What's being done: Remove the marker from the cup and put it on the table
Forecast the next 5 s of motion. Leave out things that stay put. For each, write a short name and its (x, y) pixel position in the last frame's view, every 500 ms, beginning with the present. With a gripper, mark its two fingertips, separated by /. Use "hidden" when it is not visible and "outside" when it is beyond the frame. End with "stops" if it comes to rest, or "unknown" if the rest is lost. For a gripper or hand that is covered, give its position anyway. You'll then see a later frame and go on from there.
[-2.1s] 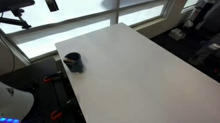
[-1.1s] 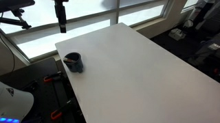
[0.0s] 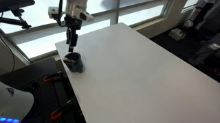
gripper: (71, 52)/(68, 44) (74, 53)/(70, 45) (75, 54)/(69, 46) (74, 56)/(68, 48) (72, 58)/(67, 52) (70, 60)/(66, 54) (68, 61)/(66, 58) (66, 58)/(66, 58) (67, 58)/(67, 57) (71, 55)/(70, 54) (68, 52)/(66, 50)

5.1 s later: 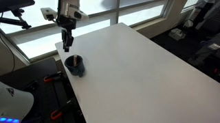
gripper: (67, 52)/(66, 49) (65, 52)/(62, 45) (78, 53)/(72, 45) (79, 55)/(72, 47) (81, 57)/(71, 51) (87, 56)/(74, 55) (90, 51)/(77, 53) (91, 49)/(78, 52) (85, 49)/(73, 50) (85, 48)/(72, 49) (82, 44)/(68, 45)

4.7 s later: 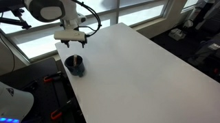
gripper: (83, 47)/(70, 47) (81, 43)/(67, 44) (81, 42)/(66, 42) (79, 41)/(65, 42) (79, 45)/(65, 46) (79, 47)/(65, 46) (80, 53)/(66, 51) (79, 55)/(68, 54) (80, 55)/(67, 54) (80, 54)/(66, 52) (80, 53)/(66, 52)

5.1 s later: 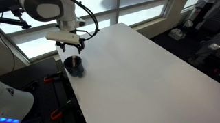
orange-capped marker: (74, 63) (74, 63) (73, 63) (73, 63) (73, 63) (73, 63) (73, 63) (74, 63) (76, 61) (78, 59) (77, 59)
dark teal mug: (74, 66) (74, 66) (74, 66) (74, 66) (74, 66) (74, 66) (74, 66) (74, 66) (75, 66) (78, 64) (77, 64)
gripper: (79, 53)/(65, 51) (78, 52)/(63, 50) (74, 59)/(60, 54) (76, 62)/(62, 57) (76, 62)/(62, 57) (74, 62)/(64, 58) (76, 62)/(67, 58) (79, 63)/(70, 61) (79, 62)/(73, 61) (81, 59)/(78, 59) (80, 58)/(77, 58)

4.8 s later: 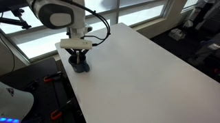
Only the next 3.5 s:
orange-capped marker: (78, 59) (75, 59) (76, 60) (78, 60) (83, 62) (100, 68) (103, 68) (100, 71)
dark teal mug: (78, 64) (76, 64) (75, 65) stops
gripper: (80, 59)/(77, 59) (78, 59)/(75, 58) (72, 53)/(69, 53) (75, 51)/(72, 50) (89, 58)/(85, 56) (104, 65)/(101, 64) (106, 67)/(103, 66) (105, 68)/(100, 65)

